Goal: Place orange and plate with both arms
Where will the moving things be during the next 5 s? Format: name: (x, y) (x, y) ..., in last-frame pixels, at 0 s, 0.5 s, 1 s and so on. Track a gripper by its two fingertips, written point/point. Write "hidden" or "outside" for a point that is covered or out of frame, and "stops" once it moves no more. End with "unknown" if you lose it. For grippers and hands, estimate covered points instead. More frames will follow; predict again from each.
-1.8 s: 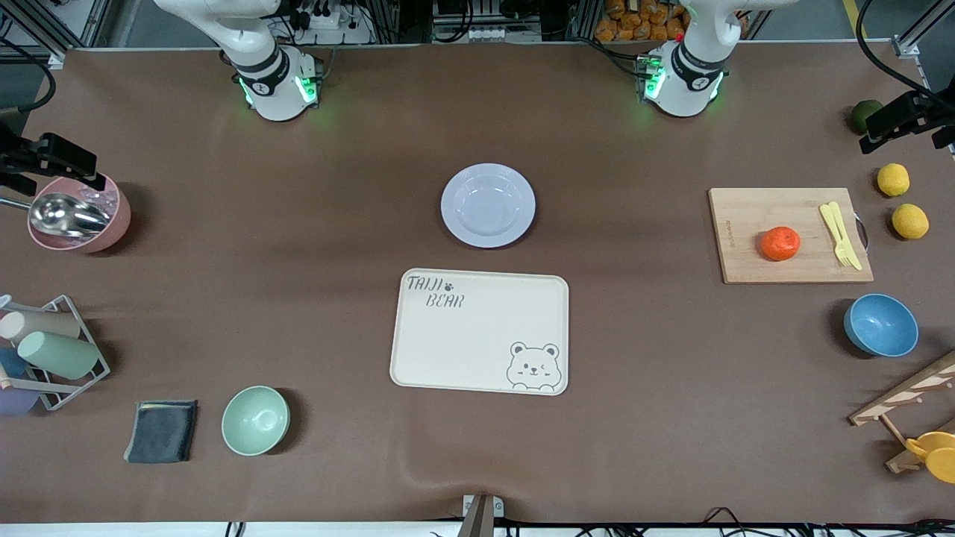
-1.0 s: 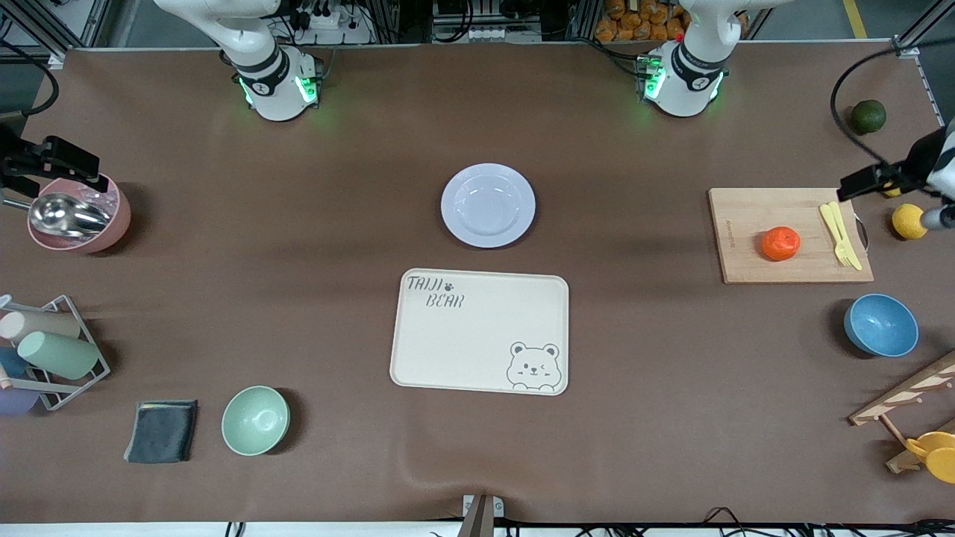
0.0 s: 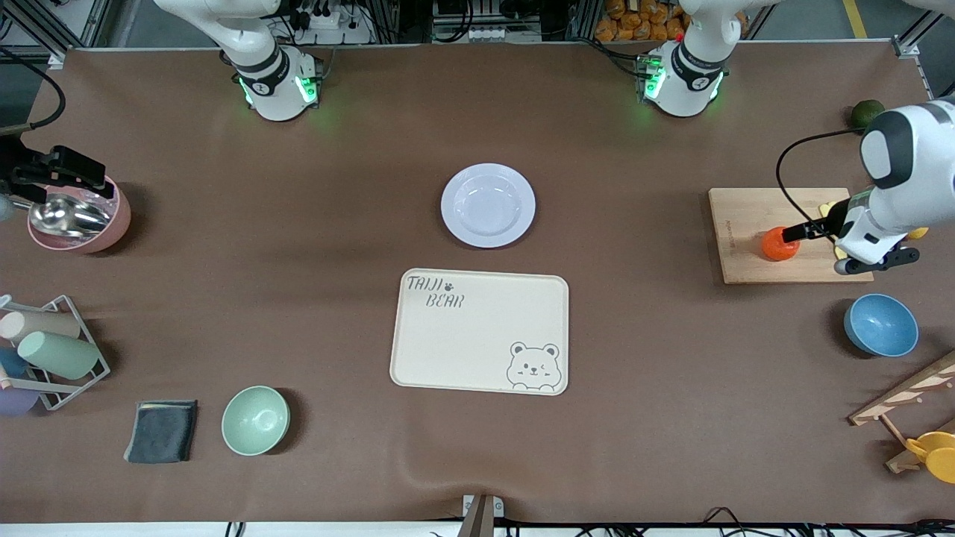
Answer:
orange: (780, 243) (780, 243) (780, 243) (779, 243) (770, 245) (746, 252) (654, 242) (585, 222) (515, 202) (488, 199) (486, 201)
robot's left gripper: (787, 238)/(828, 229) (771, 253)/(809, 247) (766, 253)/(804, 247) (764, 252)/(796, 247) (761, 253)/(787, 250) (732, 260)/(762, 261) (642, 251)/(672, 247) (549, 227)/(576, 217) (495, 216)/(519, 203) (475, 211)/(497, 197) (476, 217)/(501, 201)
robot's right gripper: (47, 197)/(110, 192) (47, 197)/(110, 192) (48, 197)/(110, 192) (48, 197)/(110, 192) (49, 198)/(111, 193) (54, 201)/(115, 196) (59, 204)/(119, 199) (61, 207)/(121, 202) (79, 210)/(136, 204) (135, 215)/(181, 207) (194, 230)/(232, 223)

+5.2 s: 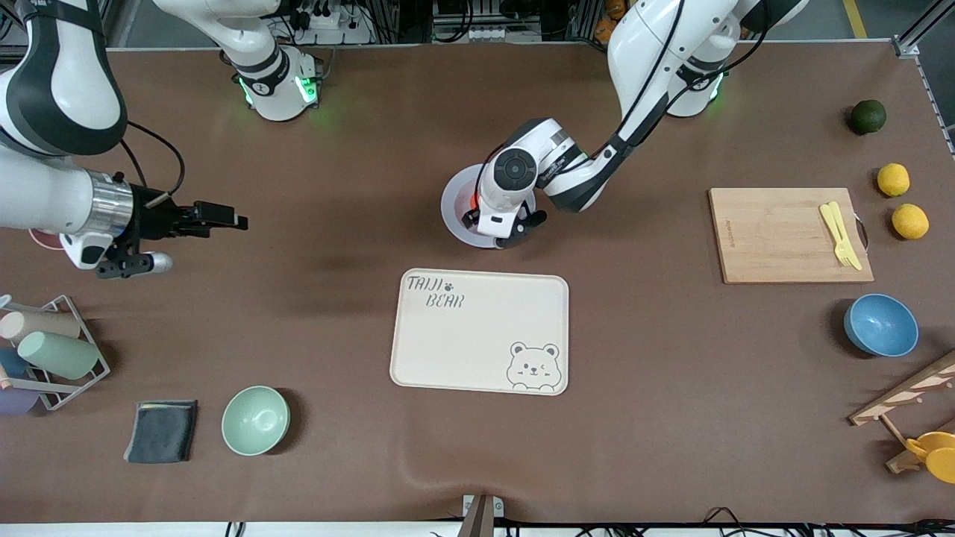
orange: (486, 201) (486, 201) (486, 201) (486, 201) (486, 201) (486, 201) (486, 201) (486, 201) (487, 203) (496, 215) (501, 217)
robot's left gripper: (474, 220)/(504, 201) (490, 230)/(523, 208) (564, 262)/(606, 242) (667, 278)/(714, 262) (757, 256)/(808, 241) (794, 224)/(853, 214) (810, 196)/(873, 191) (822, 189)/(883, 183) (825, 182)/(885, 175) stops
robot's right gripper: (211, 231)/(246, 224) (248, 232)/(274, 219) (293, 232)/(309, 223) (340, 242)/(348, 237) (388, 237)/(398, 232) (404, 234)/(414, 227) (434, 223)/(444, 217) (437, 224)/(446, 219) (449, 218)/(457, 214) (457, 217)/(458, 217) (460, 219)/(460, 218)

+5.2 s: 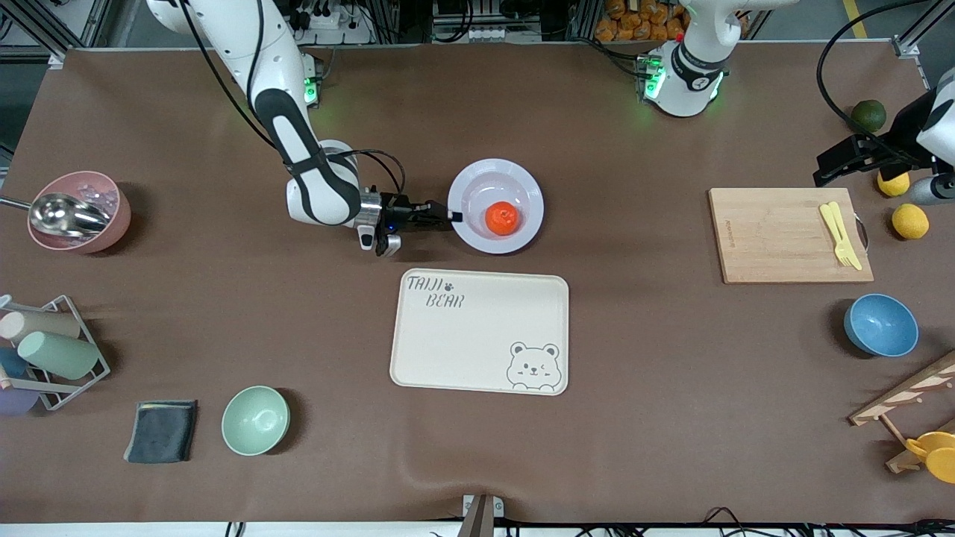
orange: (503, 218) (499, 228) (489, 272) (480, 317) (475, 335) stops
white plate: (495, 206) (491, 216) (484, 259) (477, 303) (473, 321) stops
robot's right gripper: (463, 217)/(463, 217) (455, 228)/(456, 228) (443, 272)/(443, 272) (434, 307)/(435, 307) (436, 323)/(437, 323) (430, 325)/(436, 326) (410, 326)/(428, 327) (414, 320)/(435, 325) (397, 319)/(421, 324) (324, 297)/(355, 298) (258, 264)/(295, 260)

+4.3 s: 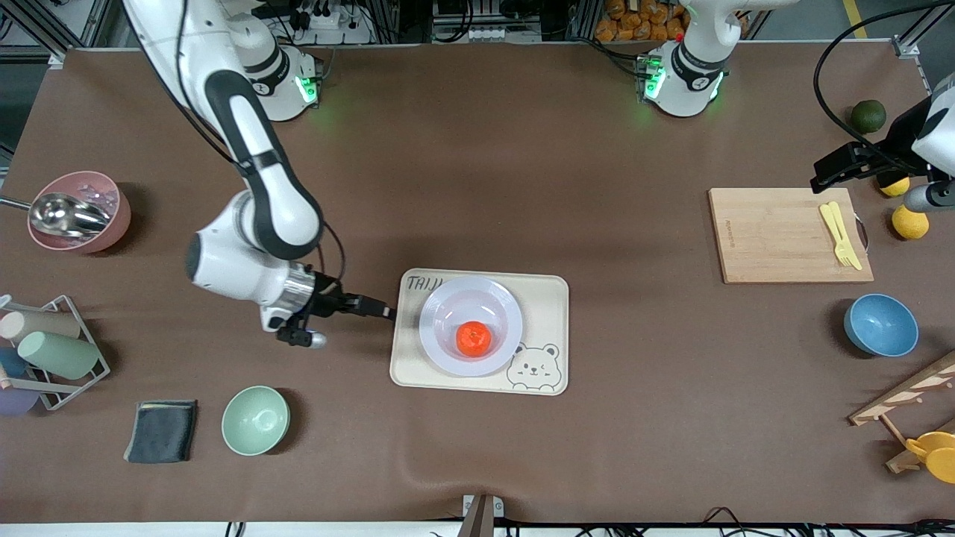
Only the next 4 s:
robot's right gripper: (367, 313)/(394, 316) (287, 280)/(321, 279) (229, 257)/(271, 252) (130, 245)/(181, 240) (29, 225)/(85, 209) (34, 156)/(93, 159) (39, 162)/(99, 165) stops

